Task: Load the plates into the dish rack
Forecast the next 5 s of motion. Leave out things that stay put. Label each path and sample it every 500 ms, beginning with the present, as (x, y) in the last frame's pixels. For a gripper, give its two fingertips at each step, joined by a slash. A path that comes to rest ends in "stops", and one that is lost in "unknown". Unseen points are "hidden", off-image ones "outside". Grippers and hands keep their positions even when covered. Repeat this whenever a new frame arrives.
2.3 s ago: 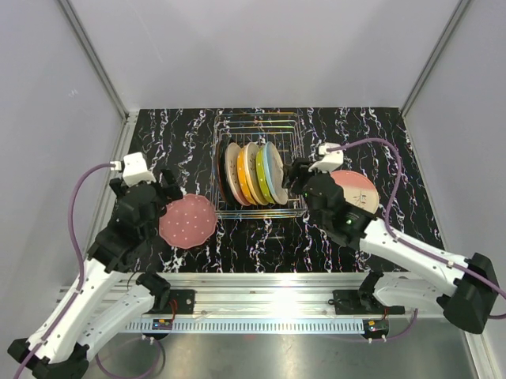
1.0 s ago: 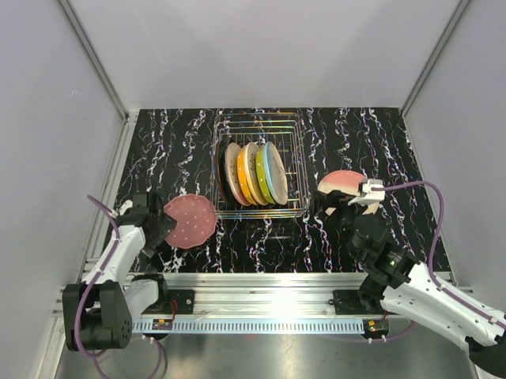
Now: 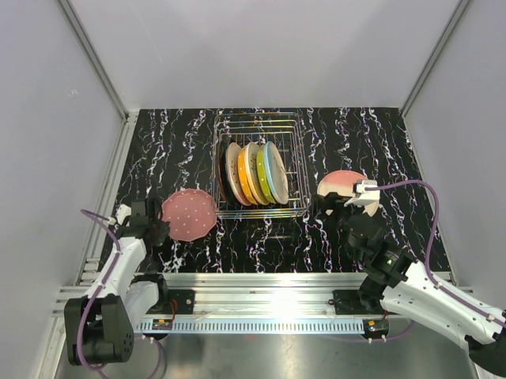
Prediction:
pink polka-dot plate: (189, 215) (185, 218) (180, 215) (178, 211) (181, 213) (180, 212) (184, 224) (209, 224) (268, 185) (306, 172) (300, 174)
robot's left gripper: (166, 231)/(166, 231) (161, 233)/(161, 233) (155, 229)/(155, 229) (152, 226)/(152, 226) (155, 230)/(155, 230) (152, 223)/(152, 223) (146, 222)/(156, 205) (126, 191)/(144, 171) (134, 177)/(155, 162) (145, 186)/(174, 178) (144, 188)/(174, 180)
robot's right gripper: (314, 194)/(336, 195) (278, 204)/(295, 193) (224, 244)/(234, 217) (197, 247)/(200, 219) (191, 236)/(191, 214) (187, 223)/(188, 218) (185, 232)/(185, 226) (204, 254)/(206, 247) (263, 208)/(270, 202) (306, 179)/(313, 177) (291, 176)/(298, 175)

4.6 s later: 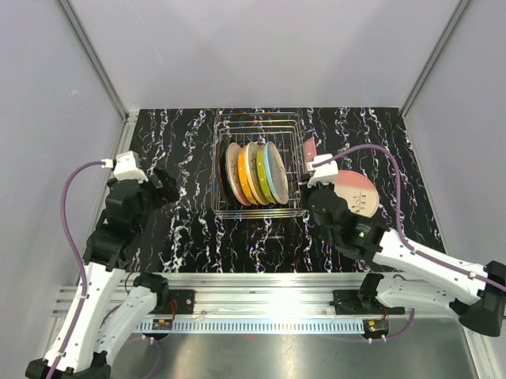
pink polka-dot plate: (312, 171) (297, 173) (288, 169) stops
robot's right gripper: (303, 178)/(310, 177) (287, 175)/(294, 173) (281, 171)/(287, 169) (283, 173)/(289, 172) (281, 171)/(291, 168) (284, 161)/(299, 159) (323, 171)/(336, 173) (316, 193)/(330, 197) (313, 189)/(326, 192) (320, 189)/(330, 191) (326, 188)/(326, 188)

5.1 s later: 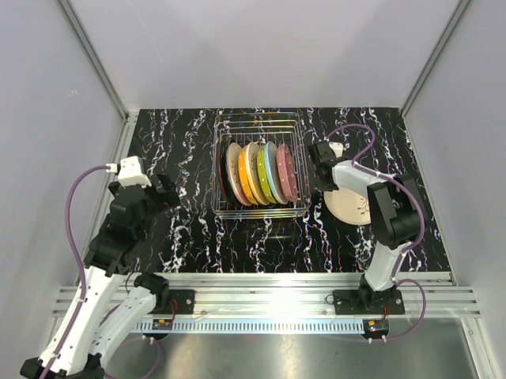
pink polka-dot plate: (287, 173) (287, 173) (287, 173) (286, 174) (285, 174) (274, 180) (269, 182) stops
wire dish rack with colourful plates: (260, 166) (260, 166) (260, 166) (259, 166) (258, 167) (249, 169) (245, 169) stops
robot's left gripper: (143, 190)/(173, 183) (170, 188)/(197, 188) (205, 209)/(227, 213) (245, 232)/(269, 243) (243, 222)/(269, 231) (234, 218)/(260, 225) (234, 222)/(260, 229) (250, 241)/(275, 252) (264, 239)/(291, 249) (284, 237)/(311, 247) (304, 228)/(330, 233)
robot's right gripper: (326, 189)/(326, 189) (326, 180)/(326, 180) (324, 177)/(330, 178) (318, 189)/(331, 192) (312, 190)/(325, 192) (292, 185)/(307, 186) (306, 190)/(320, 191) (315, 196)/(325, 197) (318, 194)/(318, 194) (316, 191)/(316, 191) (320, 186)/(320, 186)

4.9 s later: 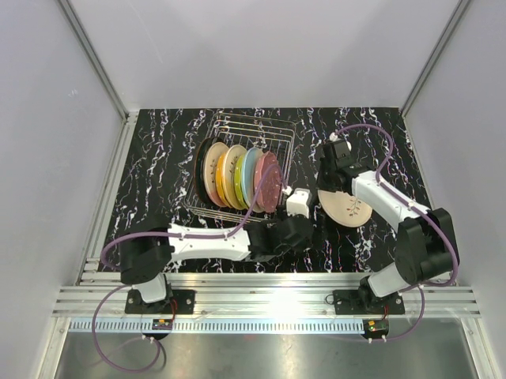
robot's left gripper: (300, 228)/(326, 234) (308, 229)/(332, 228) (314, 225)/(337, 222) (310, 218)/(333, 216) (306, 214)/(321, 212) (305, 211)/(318, 210) (309, 214)/(329, 210) (313, 214)/(331, 207) (317, 213)/(333, 205) (320, 210)/(330, 205) (326, 204)/(327, 204)
robot's right gripper: (319, 187)/(319, 187) (322, 184)/(322, 184) (329, 179)/(333, 180) (373, 192)/(383, 204) (371, 208)/(376, 218) (367, 212)/(367, 212) (364, 212)/(364, 212) (357, 213)/(357, 213) (353, 212)/(353, 212) (353, 214)/(353, 214) (348, 217)/(349, 219)

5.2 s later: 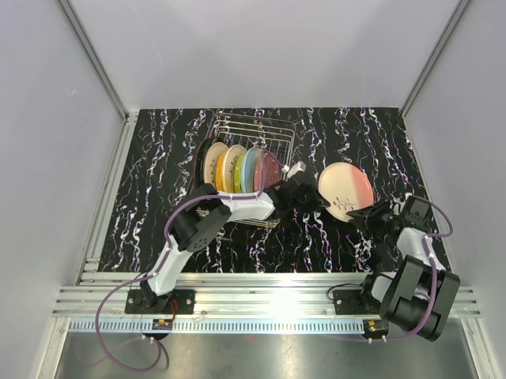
cream and pink plate with twig motif: (345, 192) (332, 188) (314, 183) (300, 168) (277, 156) (268, 161) (270, 172) (272, 182) stops
robot's left gripper: (326, 204)/(326, 203) (314, 192)/(315, 192) (294, 188)/(294, 188) (278, 175)/(278, 175) (258, 166)/(259, 166) (252, 174)/(253, 174) (259, 185)/(260, 185) (264, 188)/(265, 188) (265, 188)/(266, 188) (265, 188)/(271, 189) (253, 186)/(271, 189)
robot's right gripper: (348, 213)/(350, 219) (333, 198)/(343, 205) (317, 198)/(337, 201) (319, 196)/(342, 198) (327, 197)/(351, 201) (330, 199)/(356, 203) stops

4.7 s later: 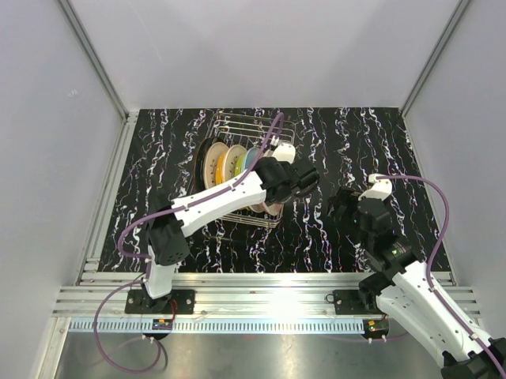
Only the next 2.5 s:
robot's left gripper: (258, 191)/(271, 193) (252, 181)/(272, 184) (168, 159)/(202, 158) (132, 190)/(165, 183) (120, 193)/(152, 180) (117, 193)/(149, 179)
robot's right gripper: (330, 199)/(357, 204) (331, 198)/(358, 204) (330, 200)/(356, 207) (328, 164)/(357, 172) (334, 176)/(361, 186) (335, 178)/(362, 189)

